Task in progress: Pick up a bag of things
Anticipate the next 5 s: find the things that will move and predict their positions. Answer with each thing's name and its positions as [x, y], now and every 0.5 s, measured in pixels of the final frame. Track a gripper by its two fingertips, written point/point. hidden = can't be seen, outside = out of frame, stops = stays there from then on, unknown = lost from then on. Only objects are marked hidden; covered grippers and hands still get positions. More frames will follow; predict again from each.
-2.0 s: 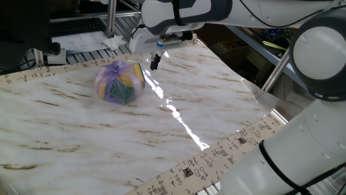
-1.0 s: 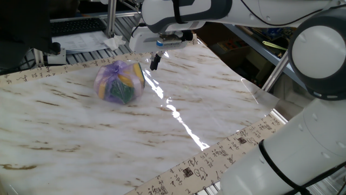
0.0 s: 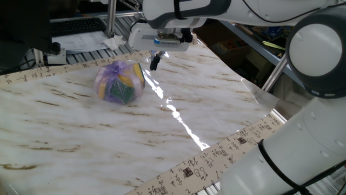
robot gripper: [151, 70]/[155, 70] [152, 68]/[156, 68] [152, 68]/[156, 68] [151, 68]/[155, 68] [151, 68]/[155, 68] [151, 68]/[155, 68] [150, 67]/[153, 67] [149, 67]/[152, 67] [146, 65]/[149, 66] [134, 59]/[137, 60] [127, 57]/[130, 57]

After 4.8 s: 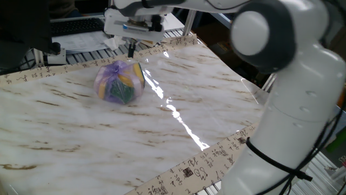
robot gripper: [129, 57]/[132, 57] [124, 56]/[127, 57] [121, 57]/[125, 58] [120, 58]/[125, 59] [118, 58]/[125, 60] [117, 59]/[125, 61] [113, 59]/[127, 62] [109, 58]/[131, 62] [108, 60]/[131, 64] [108, 62]/[130, 66] [107, 63]/[129, 68]

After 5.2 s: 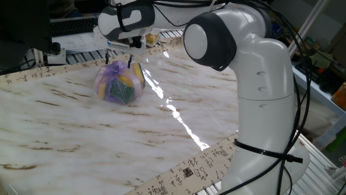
purple bag of sponges: [119, 82] [119, 82] [119, 82] [120, 82] [120, 82] [119, 81] [117, 79] [117, 76] [128, 77] [136, 77] [140, 83]
robot gripper: [106, 64]/[129, 68] [105, 65]/[128, 69] [105, 66]/[128, 69] [109, 66]/[124, 69] [113, 67]/[119, 68] [115, 66]/[118, 67] [116, 63]/[119, 64] [119, 61]/[121, 61] [128, 60]/[131, 61] [136, 60]/[139, 60] [141, 65]/[143, 66]

